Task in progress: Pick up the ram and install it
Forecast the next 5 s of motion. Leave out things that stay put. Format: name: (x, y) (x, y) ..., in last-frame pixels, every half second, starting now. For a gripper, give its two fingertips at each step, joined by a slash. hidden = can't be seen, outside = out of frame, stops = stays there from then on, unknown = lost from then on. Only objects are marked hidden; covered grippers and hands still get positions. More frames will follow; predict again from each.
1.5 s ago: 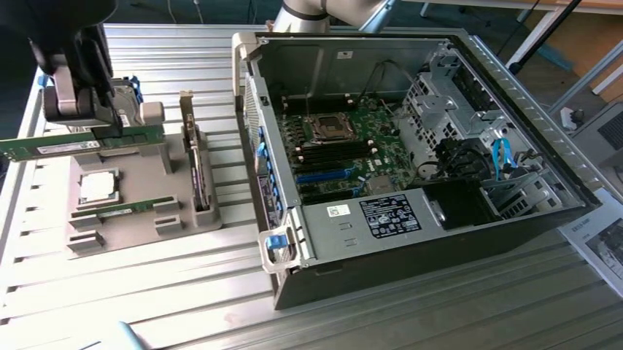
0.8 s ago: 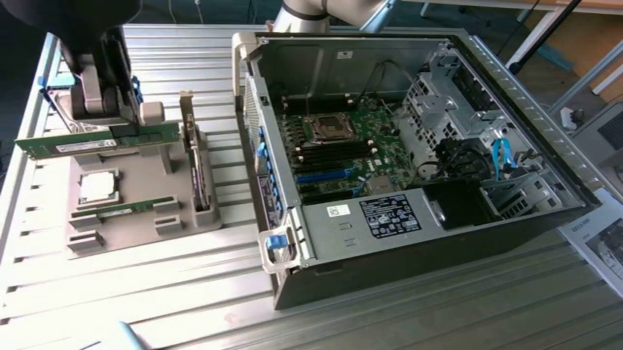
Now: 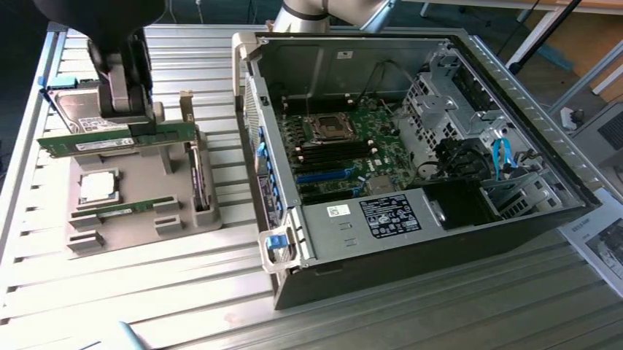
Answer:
green RAM stick: (118, 140) (132, 139) (147, 138) (165, 136) (185, 134) (197, 133) (212, 132) (228, 131) (241, 129) (255, 128) (271, 127)
black robot gripper: (143, 133)/(145, 127) (158, 132)/(159, 126) (172, 131)/(173, 125) (191, 129)/(192, 124) (210, 128)/(211, 122) (222, 127)/(222, 121) (238, 126)/(238, 120) (253, 125)/(253, 119) (266, 124)/(266, 118) (280, 123)/(280, 117) (295, 122)/(295, 116)

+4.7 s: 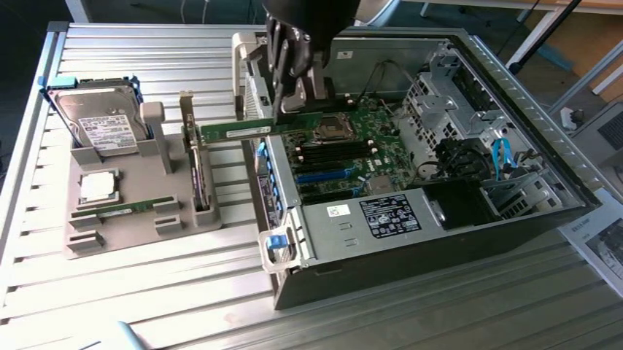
green RAM stick: (261, 127) (278, 126) (295, 125) (312, 123) (330, 122) (343, 121) (356, 120) (368, 119) (381, 118) (382, 115) (380, 111)
black robot gripper: (285, 122)/(285, 117) (302, 121)/(301, 115) (318, 120)/(318, 114) (335, 118)/(334, 113) (351, 117)/(350, 111) (364, 116)/(363, 110) (377, 115)/(376, 110) (390, 114)/(388, 109) (402, 113)/(401, 108) (403, 110)/(401, 105) (401, 106)/(399, 102)

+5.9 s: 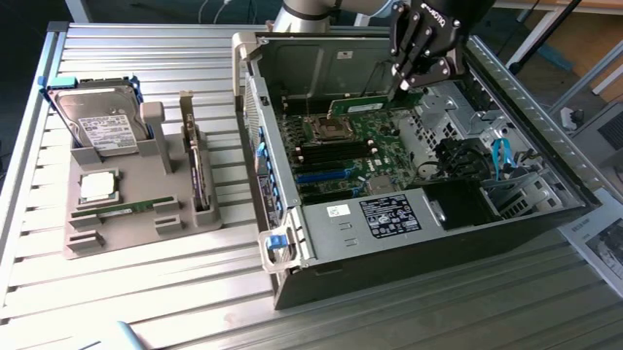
green RAM stick: (376, 105) (371, 98) (367, 91) (363, 85) (360, 80) (359, 82) (358, 86) (356, 90) stops
black robot gripper: (397, 100)/(395, 95) (392, 93)/(390, 88) (387, 86)/(385, 82) (384, 80)/(382, 75) (381, 75)/(379, 70) (379, 77)/(378, 72) (378, 81)/(376, 76) (375, 85)/(373, 80) stops

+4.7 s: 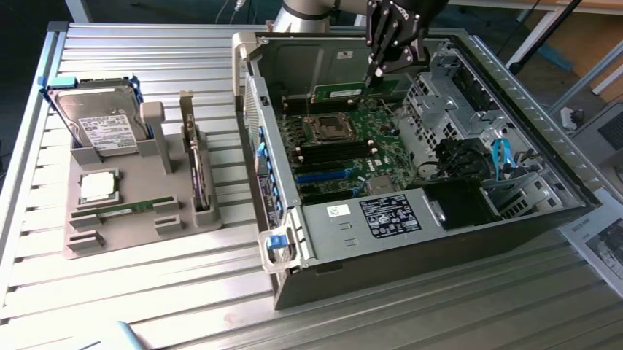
green RAM stick: (355, 91) (359, 91) (363, 90) (365, 91) (365, 92) (364, 94) (364, 96) (363, 98) (361, 102) (359, 106) (358, 109)
black robot gripper: (375, 87)/(373, 82) (378, 86)/(376, 81) (382, 86)/(380, 81) (384, 86)/(382, 81) (384, 87)/(382, 82) (383, 89)/(381, 84) (382, 91)/(380, 86) (382, 93)/(380, 88) (380, 97)/(378, 92) (378, 101)/(376, 96) (376, 105)/(374, 100)

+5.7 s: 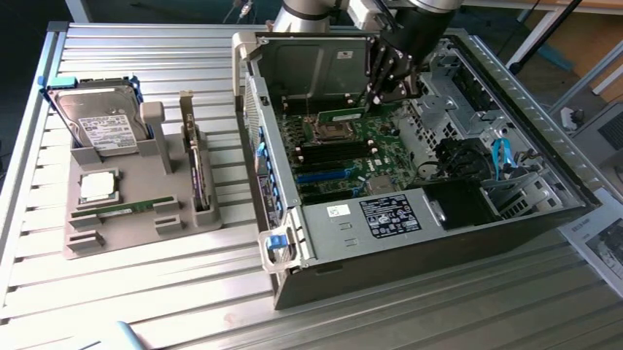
green RAM stick: (355, 115) (355, 117) (354, 120) (354, 122) (353, 124) (351, 127) (350, 129) (349, 132) (348, 134) (348, 137) (346, 140)
black robot gripper: (373, 110)/(371, 105) (372, 113)/(370, 108) (371, 115)/(369, 110) (370, 117)/(368, 112) (369, 119)/(367, 114) (368, 122)/(366, 117) (367, 124)/(365, 120) (365, 127)/(363, 123) (364, 130)/(362, 126) (363, 133)/(361, 129) (361, 136)/(359, 132)

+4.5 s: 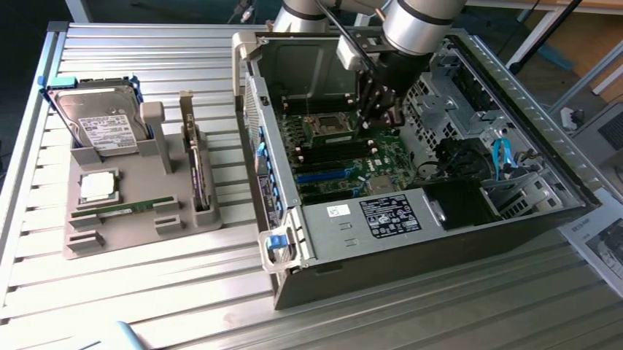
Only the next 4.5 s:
green RAM stick: (348, 137) (346, 140) (345, 144) (344, 145) stops
black robot gripper: (363, 133)/(361, 129) (361, 136)/(359, 132) (360, 139)/(358, 135) (359, 140)/(358, 137) (359, 141)/(357, 138) stops

